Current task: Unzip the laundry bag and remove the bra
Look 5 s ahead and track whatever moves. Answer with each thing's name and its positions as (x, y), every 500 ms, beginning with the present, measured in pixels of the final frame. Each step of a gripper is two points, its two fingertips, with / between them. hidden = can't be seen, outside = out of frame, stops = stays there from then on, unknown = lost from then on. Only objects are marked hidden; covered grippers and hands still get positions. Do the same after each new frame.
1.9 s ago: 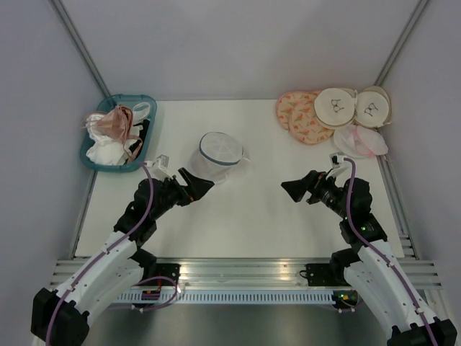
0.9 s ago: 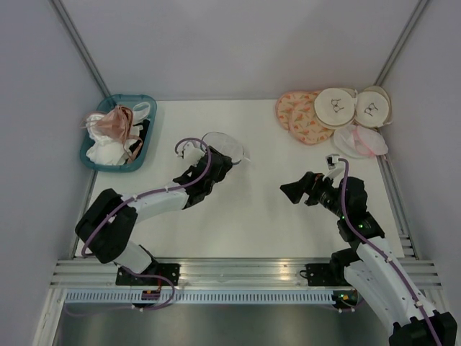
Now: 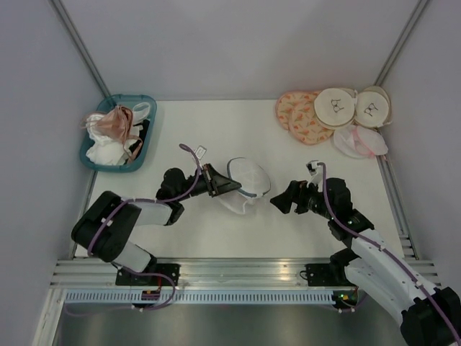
white mesh laundry bag with blue zipper: (244, 185) (249, 191) (248, 191) (248, 190) (251, 189) (254, 187) (248, 194) (242, 199) (239, 205) (236, 210) (234, 210)
robot's left gripper: (241, 184)/(241, 184) (243, 195)/(243, 195) (241, 192)/(241, 192) (240, 193)/(240, 193) (238, 190)/(238, 190) (240, 168)/(246, 168) (233, 195)/(245, 193) (214, 215)/(226, 210) (213, 225)/(226, 215) (228, 215)/(230, 213) (227, 208)/(227, 208)
robot's right gripper: (271, 200)/(287, 196) (264, 207)/(276, 201) (259, 210)/(269, 205) (263, 202)/(263, 202) (278, 199)/(278, 199) (276, 200)/(276, 200) (260, 205)/(260, 205) (249, 211)/(249, 211) (240, 224)/(240, 224) (231, 240)/(231, 240) (243, 233)/(243, 233)

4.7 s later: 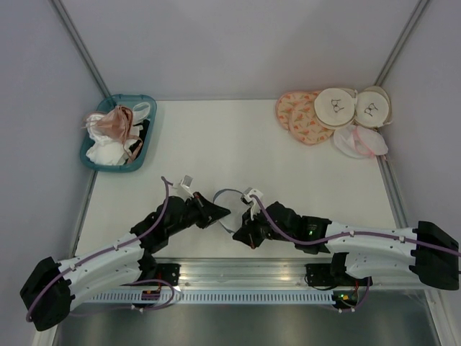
white mesh laundry bag with blue zipper: (234, 211) (235, 208) (246, 192) (255, 180) (247, 191) (241, 194) (239, 196) (245, 196) (253, 183) (261, 187) (256, 197)
robot's left gripper: (229, 211)/(229, 211) (226, 206)/(226, 206) (243, 189)/(243, 189) (228, 184)/(242, 179) (217, 197)/(229, 191) (225, 218)/(237, 210) (234, 208)/(236, 207) (235, 201)/(235, 201) (242, 169)/(242, 169) (223, 190)/(237, 184) (236, 200)/(249, 195)
robot's right gripper: (234, 236)/(234, 236) (258, 229)/(258, 229) (272, 206)/(272, 206) (268, 202)/(268, 202) (239, 217)/(239, 217) (233, 220)/(233, 220) (238, 223)/(238, 223) (271, 207)/(271, 207) (274, 196)/(274, 196) (256, 207)/(256, 207) (239, 212)/(239, 212)

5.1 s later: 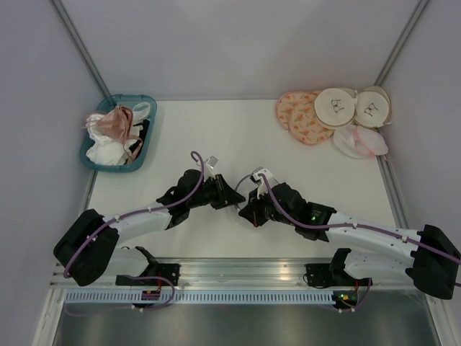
white mesh laundry bag with blue zipper: (254, 200) (246, 198) (243, 192) (246, 187) (254, 184) (254, 184) (254, 183) (253, 186) (249, 190) (249, 196) (249, 202)
pink satin bra: hidden hidden hidden hidden hidden hidden hidden (249, 188) (245, 190) (248, 194) (250, 199)
robot's left gripper: (243, 199)/(244, 198) (235, 193)/(235, 193) (233, 189)/(233, 189) (236, 189)/(239, 188) (218, 190)/(233, 190) (215, 194)/(233, 193) (236, 185)/(236, 185) (231, 185)/(231, 185) (227, 185)/(227, 185) (224, 189)/(224, 189) (220, 199)/(220, 199)
robot's right gripper: (240, 212)/(240, 212) (247, 221)/(247, 221) (274, 204)/(274, 204) (282, 183)/(282, 183) (289, 189)/(289, 189) (287, 191)/(287, 191) (286, 193)/(286, 193) (281, 185)/(307, 187) (256, 183)/(280, 179) (269, 183)/(295, 182) (280, 183)/(307, 184)

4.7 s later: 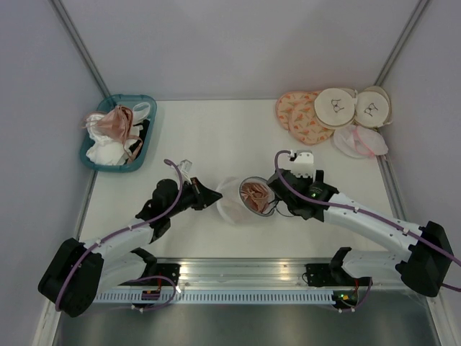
white mesh laundry bag with blue zipper: (250, 200) (248, 203) (241, 203) (251, 201) (250, 203) (250, 203) (250, 202) (252, 204) (249, 204) stops
pink satin bra: (251, 197) (249, 201) (245, 202) (244, 200) (241, 200) (244, 197) (249, 193) (272, 168) (271, 142) (239, 157) (219, 187)
pink bra with black straps: hidden hidden hidden (243, 203) (241, 203) (241, 203) (243, 202) (243, 201) (237, 200) (231, 200) (231, 200)
robot's left gripper: (221, 195)/(221, 195) (219, 198)/(219, 198) (215, 196)/(215, 196) (213, 195)/(213, 195) (211, 200)/(211, 200) (210, 203)/(210, 203) (209, 202)/(209, 202) (209, 204)/(209, 204) (201, 209)/(214, 204) (195, 190)/(208, 199) (201, 184)/(213, 202)
robot's right gripper: (286, 188)/(312, 189) (262, 180)/(287, 178) (259, 186)/(280, 184) (264, 176)/(270, 176) (247, 199)/(259, 197) (242, 202)/(250, 201) (253, 192)/(253, 192) (287, 170)/(287, 170) (301, 123)/(301, 123) (255, 143)/(255, 143) (229, 178)/(229, 178)

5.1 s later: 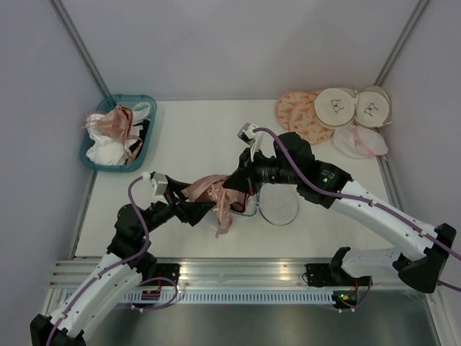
pink satin bra: (215, 195) (210, 185) (155, 122) (115, 104) (112, 117) (109, 125) (107, 127) (102, 129) stops
robot's left gripper: (205, 185)/(215, 200) (202, 175)/(202, 175) (151, 124)/(151, 124) (96, 100)/(96, 100) (99, 122)/(99, 122) (94, 145)/(100, 139) (89, 139)/(104, 120) (150, 165)/(165, 151) (179, 189)/(193, 184) (181, 192)/(194, 188) (199, 171)/(214, 175)
robot's right gripper: (225, 182)/(225, 182) (224, 181)/(241, 166) (256, 169)/(278, 156) (259, 187)/(281, 175) (259, 196)/(281, 185) (263, 201)/(284, 190) (266, 197)/(288, 188) (290, 202)/(313, 210) (289, 211)/(302, 220) (282, 208)/(295, 217) (283, 205)/(303, 215)

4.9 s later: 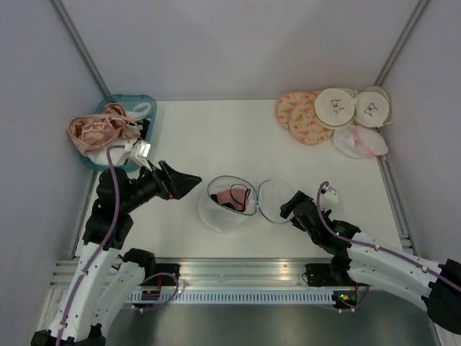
pink bra with black straps: (230, 199) (230, 199) (230, 199) (230, 198) (230, 198) (234, 193) (189, 141) (133, 106) (109, 110) (118, 122) (132, 127)
robot's left gripper: (187, 176)/(201, 177) (235, 187)/(256, 195) (235, 192)/(256, 199) (231, 191)/(247, 196) (236, 197)/(236, 197) (245, 188)/(245, 188) (200, 128)/(200, 128) (101, 64)/(101, 64) (99, 94)/(99, 94) (97, 118)/(114, 102) (95, 100)/(116, 83)
robot's right gripper: (282, 207)/(301, 217) (289, 200)/(311, 209) (298, 199)/(319, 208) (301, 199)/(322, 208) (301, 199)/(322, 208) (296, 200)/(318, 207) (292, 201)/(314, 208) (283, 202)/(305, 206) (281, 203)/(304, 206) (281, 203)/(304, 206) (284, 203)/(307, 207)

